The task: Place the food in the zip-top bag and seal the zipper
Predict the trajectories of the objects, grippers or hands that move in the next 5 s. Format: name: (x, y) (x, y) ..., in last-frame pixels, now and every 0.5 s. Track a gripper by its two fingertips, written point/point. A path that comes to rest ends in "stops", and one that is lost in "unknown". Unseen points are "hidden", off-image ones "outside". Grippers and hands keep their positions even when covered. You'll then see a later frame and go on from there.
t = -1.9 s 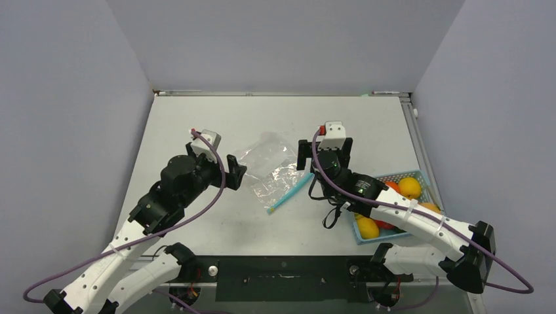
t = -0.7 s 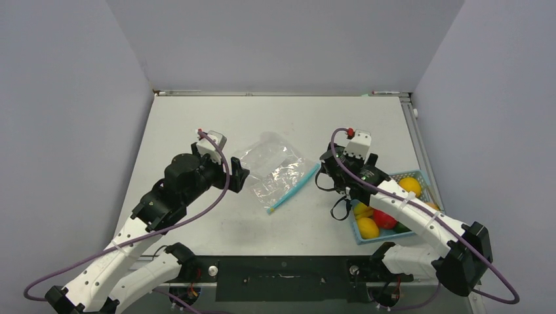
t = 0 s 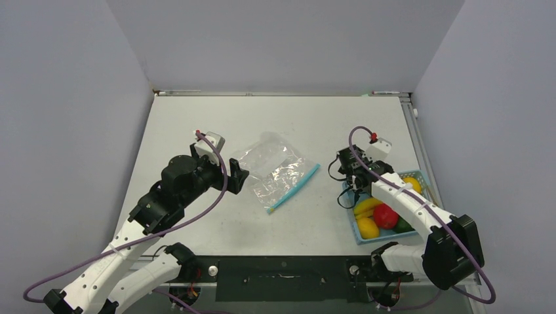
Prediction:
blue plastic fruit basket: (393, 206) (393, 206) (395, 199) (392, 188) (379, 176) (367, 173) (358, 173) stops
orange-pink peach: hidden hidden hidden (422, 176) (403, 157) (384, 148) (370, 146) stops
robot's left gripper: (223, 160)/(248, 171) (223, 160)/(249, 172) (224, 160)/(249, 172) (224, 160)/(249, 172) (224, 161)/(249, 172) (224, 161)/(249, 172) (224, 161)/(250, 172) (225, 161)/(250, 173) (232, 168)/(258, 181) (252, 173)/(278, 188) (274, 177)/(294, 190)
robot's right gripper: (351, 170)/(372, 182) (356, 175)/(370, 185) (357, 177)/(365, 183) (355, 177)/(358, 178) (343, 178)/(346, 179) (333, 179)/(336, 179) (328, 188)/(331, 188) (323, 189)/(336, 189) (319, 178)/(337, 178) (327, 176)/(350, 177) (339, 173)/(364, 176)

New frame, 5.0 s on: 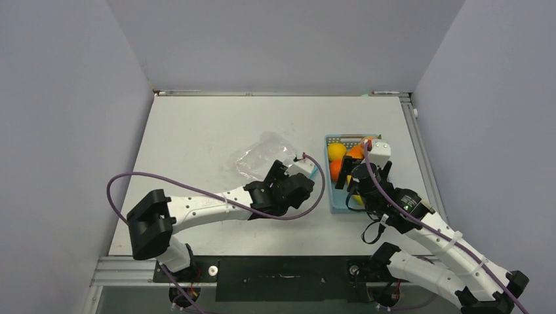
robot's left gripper: (275, 178)/(295, 190) (286, 182)/(299, 191) (287, 184)/(296, 189) (289, 184)/(294, 187) (290, 183)/(291, 184) (290, 180)/(291, 180) (288, 173)/(289, 174) stops
robot's right gripper: (340, 173)/(364, 176) (346, 174)/(371, 177) (346, 174)/(370, 177) (345, 174)/(370, 177) (345, 174)/(370, 177) (344, 174)/(369, 177) (343, 173)/(367, 176) (326, 169)/(348, 172) (308, 171)/(326, 174) (300, 171)/(312, 174) (303, 172)/(305, 173)

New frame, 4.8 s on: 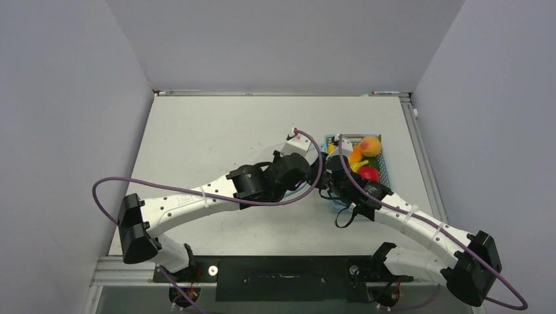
clear zip-top bag with blue zipper: (280, 172) (280, 173) (281, 173) (281, 173) (278, 172) (269, 171) (257, 174) (249, 176) (244, 178) (240, 179) (236, 179)
robot's left gripper: (289, 169)/(290, 169) (284, 167)/(290, 169) (284, 165)/(290, 169) (284, 167)/(285, 168) (275, 164)/(276, 165) (256, 157)/(258, 158) (244, 161)/(246, 161) (235, 168)/(236, 169) (232, 171)/(234, 171) (233, 169)/(235, 169) (234, 165)/(236, 166)
robot's right gripper: (303, 172)/(305, 172) (300, 174)/(302, 175) (301, 175)/(303, 175) (303, 174)/(305, 174) (305, 175)/(307, 175) (300, 177)/(302, 177) (285, 178)/(287, 179) (279, 181)/(282, 181) (274, 181)/(284, 180) (284, 167)/(299, 166) (323, 151)/(347, 154)

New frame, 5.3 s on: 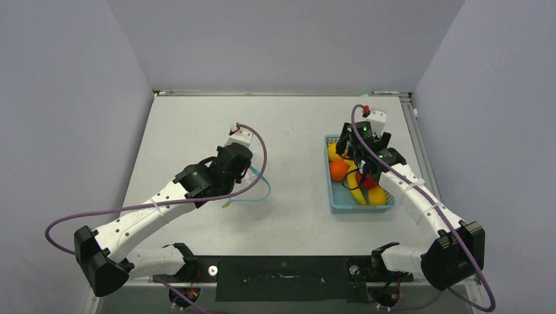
orange-pink peach: hidden hidden hidden hidden hidden hidden hidden (341, 135) (303, 150) (269, 180) (253, 189)
robot's right gripper: (345, 146)/(370, 152) (352, 142)/(377, 149) (359, 141)/(384, 147) (358, 142)/(383, 148) (361, 143)/(381, 148) (362, 139)/(382, 145) (351, 132)/(372, 137) (330, 128)/(351, 131) (295, 152)/(312, 147) (265, 186)/(278, 175) (248, 194)/(261, 184)

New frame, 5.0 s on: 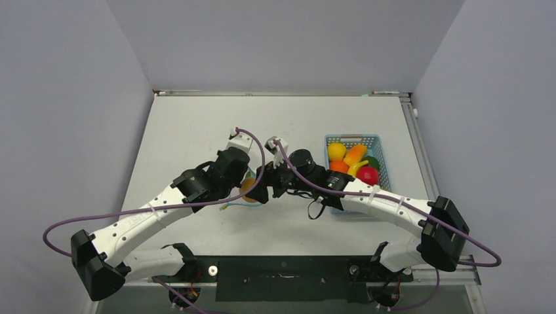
orange-pink peach: (252, 190) (248, 188) (245, 189) (241, 183) hidden hidden hidden hidden hidden hidden hidden
robot's right gripper: (247, 194)/(260, 183) (241, 192)/(256, 183) (237, 192)/(258, 182) (247, 180)/(270, 172) (260, 187)/(280, 184) (257, 195)/(273, 194) (255, 193)/(260, 193) (256, 190)/(258, 190) (254, 187)/(256, 187) stops

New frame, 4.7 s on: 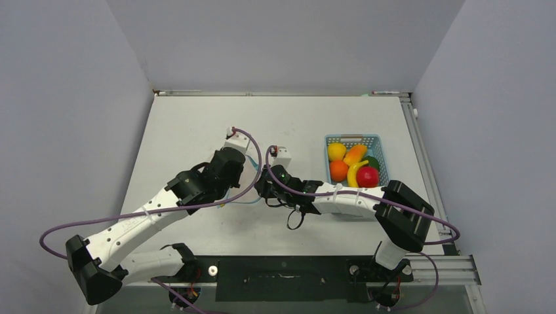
robot's right gripper: (255, 186)/(257, 186) (256, 182)/(258, 182) (265, 178)/(267, 178) (261, 174)/(263, 173) (260, 172)/(263, 171) (258, 170)/(271, 166) (271, 153)/(293, 147) (300, 134)/(330, 130) (335, 126)/(366, 129) (346, 132)/(375, 138) (351, 148)/(378, 156)

